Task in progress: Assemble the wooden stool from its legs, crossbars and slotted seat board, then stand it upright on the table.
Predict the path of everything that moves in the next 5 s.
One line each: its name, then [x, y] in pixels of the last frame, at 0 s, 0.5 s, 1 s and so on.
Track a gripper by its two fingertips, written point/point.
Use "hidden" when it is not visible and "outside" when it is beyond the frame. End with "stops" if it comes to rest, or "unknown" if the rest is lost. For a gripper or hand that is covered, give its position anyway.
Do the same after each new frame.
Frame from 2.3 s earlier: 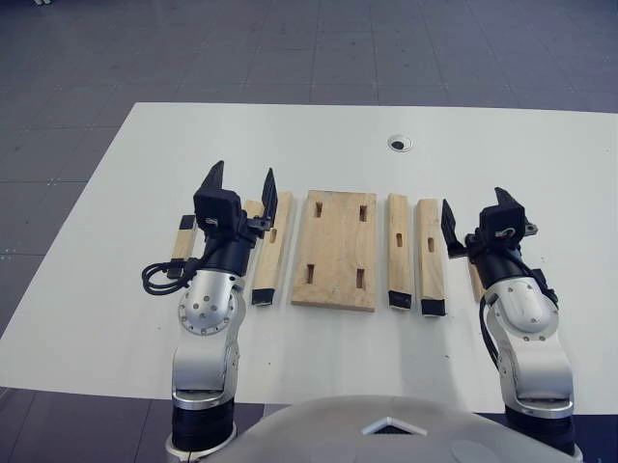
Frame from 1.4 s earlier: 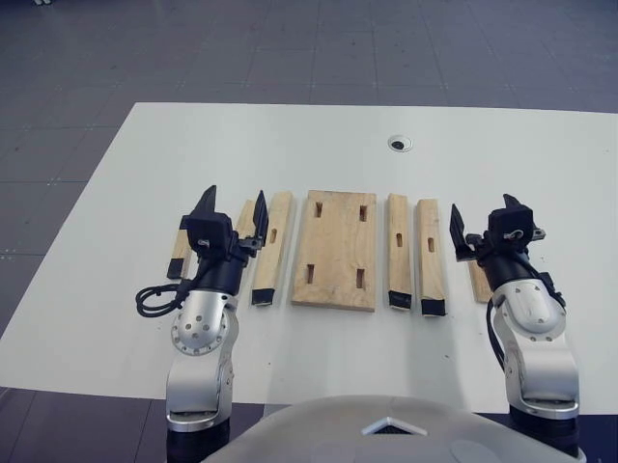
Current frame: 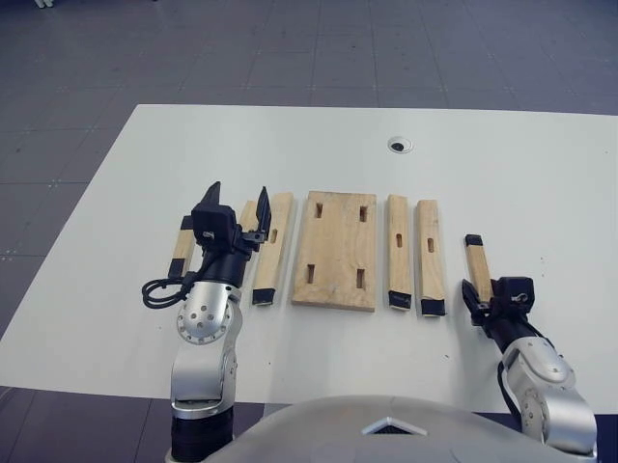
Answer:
wooden crossbar with one black end: [479, 268] [471, 185] [386, 160] [334, 160] [326, 168] [308, 167] [257, 157] [220, 185] [206, 211] [208, 215] [217, 221]
left gripper: [219, 181]/[265, 186] [263, 190]/[297, 189] [303, 158]/[319, 148] [320, 140]/[328, 128] [317, 143]/[324, 133] [294, 145]/[300, 137] [240, 138]/[245, 129] [205, 167]/[212, 162] [195, 192]/[204, 189] [197, 196]/[206, 193] [207, 203]/[216, 201]
right gripper: [463, 280]/[491, 280] [463, 203]/[486, 200] [390, 185]/[408, 171] [346, 186]/[360, 168] [338, 194]/[353, 176] [344, 201]/[361, 181] [364, 211]/[385, 189] [398, 204]/[426, 189] [423, 189]/[454, 181] [422, 193]/[453, 183] [421, 197]/[452, 188]

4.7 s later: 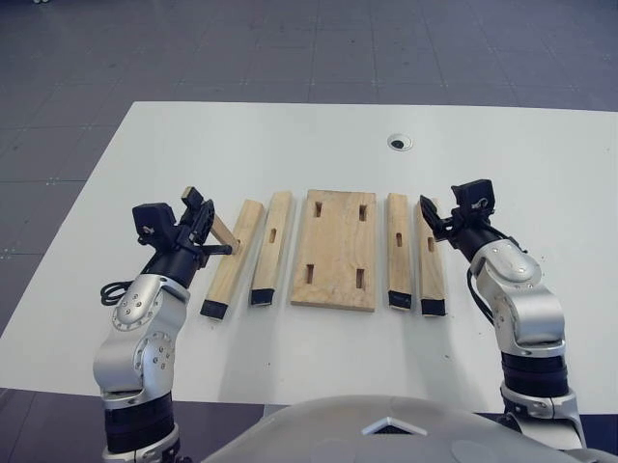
wooden crossbar with one black end: [213, 221] [219, 222] [223, 226] [218, 222] [204, 212] [201, 208] [201, 208] [201, 208] [194, 212] [176, 222] [163, 230]
slotted wooden leg with black tip: [234, 258] [238, 257] [240, 256] [232, 251] [220, 242] [218, 240] [218, 240] [218, 240] [214, 240] [204, 238] [197, 237]
left gripper: [202, 203]/[211, 200] [208, 204]/[218, 202] [213, 207]/[224, 205] [209, 203]/[221, 201] [191, 199]/[207, 196] [161, 159]/[188, 158] [136, 84]/[162, 83] [165, 98]/[181, 94] [166, 94]/[184, 91] [150, 53]/[174, 54] [144, 70]/[170, 73]
right gripper: [421, 195]/[452, 186] [421, 197]/[452, 188] [421, 198]/[452, 189] [421, 199]/[452, 190] [421, 199]/[452, 190] [421, 200]/[452, 193] [420, 202]/[452, 196] [419, 202]/[451, 196] [419, 203]/[450, 197] stops

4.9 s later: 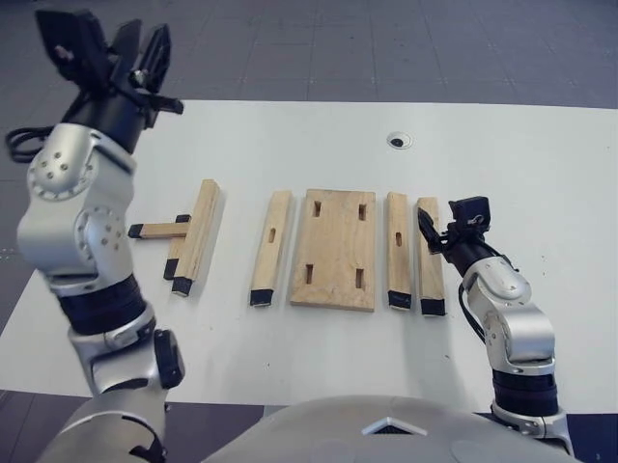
wooden crossbar with one black end: [162, 231] [165, 230] [166, 228] [165, 227] [164, 224] hidden hidden hidden hidden [405, 14] [419, 41]
slotted wooden leg with black tip: [196, 237] [200, 236] [199, 234] [199, 234] [196, 232] [254, 121] [312, 9] [376, 29] [413, 43] [423, 51] [451, 69]
left gripper: [138, 20]/[165, 24] [168, 268]/[189, 270] [177, 274]/[195, 276] [168, 271]/[189, 274] [171, 264]/[194, 262] [223, 152]/[250, 157] [275, 40]/[305, 52] [329, 63]/[352, 80] [359, 80]/[378, 99] [345, 108]/[363, 128] [315, 167]/[329, 192]
right gripper: [418, 207]/[449, 202] [423, 209]/[454, 203] [423, 203]/[453, 195] [422, 204]/[452, 195] [422, 204]/[452, 195] [423, 158]/[438, 162] [424, 113]/[424, 128] [409, 42]/[403, 85] [396, 12]/[390, 60] [398, 43]/[397, 69] [414, 77]/[419, 91]

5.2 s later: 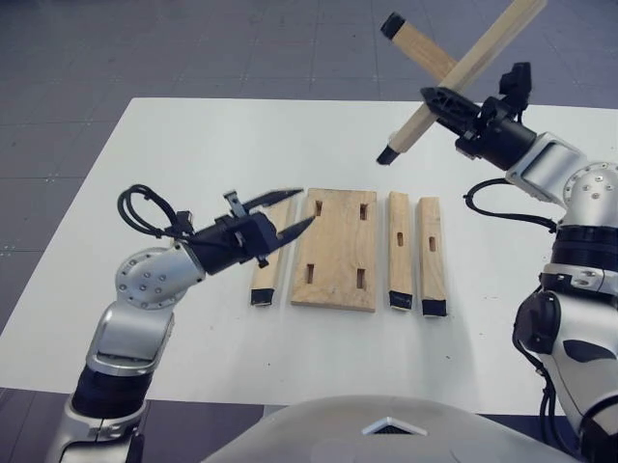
wooden crossbar with one black end: [424, 52] [389, 83] [372, 102] [354, 137] [352, 152] [351, 165] stops
slotted wooden leg with black tip: [462, 76] [437, 98] [420, 113] [401, 141] [398, 160] [396, 175] stops
slotted wooden leg with black tip: [272, 248] [272, 248] [265, 246] [253, 242] stops
wooden seat board with four slots: [337, 249] [337, 249] [328, 250] [317, 250] [320, 249] stops
left gripper: [303, 190]/[315, 217] [306, 252]/[310, 273] [297, 247]/[296, 268] [283, 235]/[283, 253] [289, 232]/[287, 251] [294, 230]/[291, 249] [295, 230]/[292, 249] [300, 230]/[298, 250] [307, 222]/[308, 242] [312, 217]/[315, 237] [313, 216]/[317, 235]
right gripper: [421, 91]/[428, 100] [393, 126]/[402, 131] [380, 146]/[395, 145] [367, 178]/[388, 164] [364, 193]/[381, 178] [361, 206]/[375, 188] [362, 207]/[375, 189] [366, 212]/[383, 192] [388, 223]/[408, 199] [390, 192]/[414, 166] [359, 96]/[391, 75]

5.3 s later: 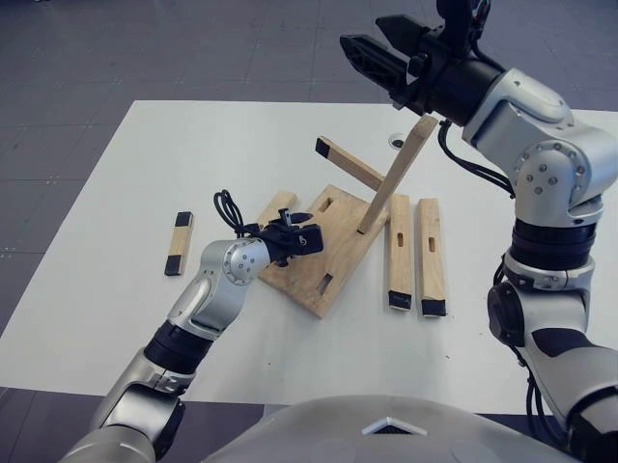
wooden crossbar with one black end: [351, 164] [353, 165] [353, 166] [347, 165] [334, 164] [334, 164] [338, 146] [342, 129] stops
slotted wooden leg with black tip: [396, 175] [397, 175] [396, 175] [391, 173] [380, 168] [380, 168] [384, 147] [388, 125] [386, 120] stops
slotted wooden leg with black tip: [399, 251] [399, 251] [399, 251] [397, 251] [392, 243] [393, 242] [398, 237] [403, 232] stops
slotted wooden leg with black tip: [431, 257] [431, 257] [431, 257] [431, 257] [431, 257] [431, 257] [431, 256] [432, 256] [432, 256] [432, 256] [448, 250]
wooden seat board with four slots: [324, 250] [324, 250] [324, 250] [322, 251] [315, 252] [315, 252] [325, 235] [335, 218] [338, 212] stops
left gripper: [314, 215]/[318, 234] [313, 219]/[317, 237] [316, 213]/[323, 225] [311, 197]/[324, 202] [242, 226]/[260, 239] [230, 261]/[246, 279] [254, 254]/[271, 272] [279, 247]/[296, 264] [298, 212]/[312, 231] [293, 219]/[306, 235] [292, 216]/[305, 233]
right gripper: [341, 39]/[377, 20] [348, 52]/[381, 37] [398, 87]/[430, 75] [416, 220]/[439, 204] [377, 235]/[396, 217] [375, 197]/[398, 171] [392, 192]/[418, 170] [409, 186]/[439, 168] [425, 251]/[457, 237] [419, 292]/[447, 278] [444, 277]/[475, 265]

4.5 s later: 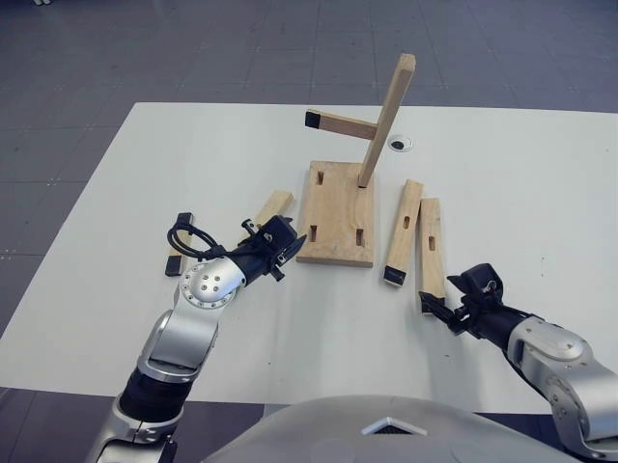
slotted wooden leg with black tip: [432, 256] [448, 250] [457, 247] [497, 101] [357, 43] [328, 66] [290, 85] [287, 89] [276, 89] [240, 87] [221, 107]
left gripper: [293, 219]/[306, 235] [292, 216]/[305, 233] [293, 210]/[307, 228] [271, 174]/[289, 185] [326, 98]/[343, 90] [336, 114]/[353, 107] [340, 118]/[347, 98] [337, 122]/[347, 110] [323, 119]/[332, 108] [277, 103]/[284, 92] [262, 128]/[273, 124]
right gripper: [419, 292]/[447, 278] [444, 277]/[475, 265] [454, 271]/[482, 267] [484, 145]/[515, 150] [375, 102]/[396, 100] [364, 138]/[385, 128] [352, 172]/[372, 152] [355, 176]/[373, 156] [355, 186]/[371, 165] [366, 221]/[371, 196] [359, 235]/[375, 211]

